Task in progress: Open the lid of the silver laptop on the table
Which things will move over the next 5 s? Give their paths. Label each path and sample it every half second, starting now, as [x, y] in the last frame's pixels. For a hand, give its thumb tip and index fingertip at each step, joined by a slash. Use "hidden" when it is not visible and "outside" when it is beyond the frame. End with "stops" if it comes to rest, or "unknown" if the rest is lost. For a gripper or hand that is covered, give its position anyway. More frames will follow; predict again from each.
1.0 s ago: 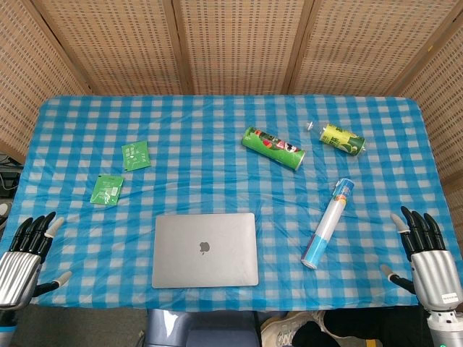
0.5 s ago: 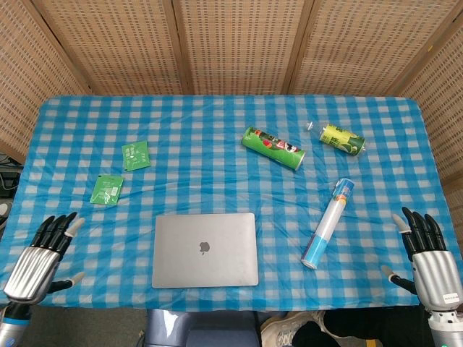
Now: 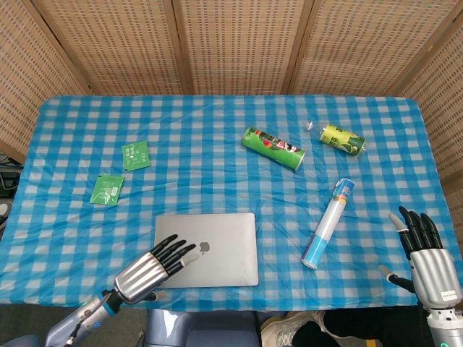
silver laptop: [205, 249] [205, 249] [205, 249] [205, 249] [208, 245] [208, 240] [208, 231] [203, 220] [200, 214] stops
left robot hand: [165, 294]/[198, 256] [195, 289]/[231, 260] [200, 290]/[237, 259] [205, 289]/[239, 257] [210, 284]/[239, 258] [211, 278]/[237, 254] [211, 260]/[238, 233] [201, 239]/[222, 208] [197, 234]/[215, 202] [200, 228]/[219, 200] [200, 226]/[219, 199]
right robot hand: [380, 267]/[390, 214] [381, 266]/[392, 213] [382, 265]/[394, 212] [384, 265]/[397, 211] [385, 265]/[398, 211] [385, 265]/[398, 211] [385, 265]/[399, 211] [384, 265]/[396, 211] [364, 266]/[366, 221] [317, 269]/[301, 246] [276, 271]/[257, 254]

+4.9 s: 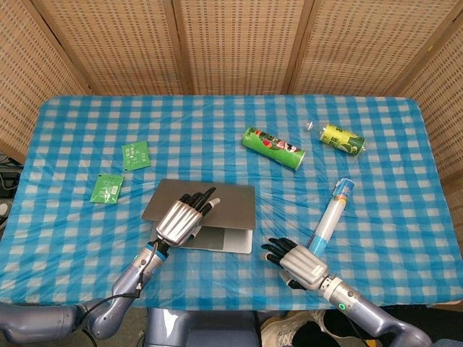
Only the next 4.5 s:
silver laptop: [202, 213] [202, 213] [202, 213] [202, 209] [203, 204] [203, 200] stops
left robot hand: [200, 226]/[219, 200] [200, 225]/[218, 198] [200, 223]/[216, 197] [187, 195]/[201, 167] [180, 170]/[192, 141] [178, 151]/[190, 119] [176, 140]/[187, 105] [159, 130]/[168, 91] [116, 151]/[110, 97] [75, 210]/[56, 152]
right robot hand: [281, 273]/[262, 255] [255, 264]/[238, 249] [253, 264]/[238, 251] [254, 264]/[240, 250] [253, 263]/[239, 251] [251, 263]/[237, 251] [251, 263]/[237, 251] [249, 262]/[234, 249] [276, 244]/[259, 221] [337, 238]/[329, 197]

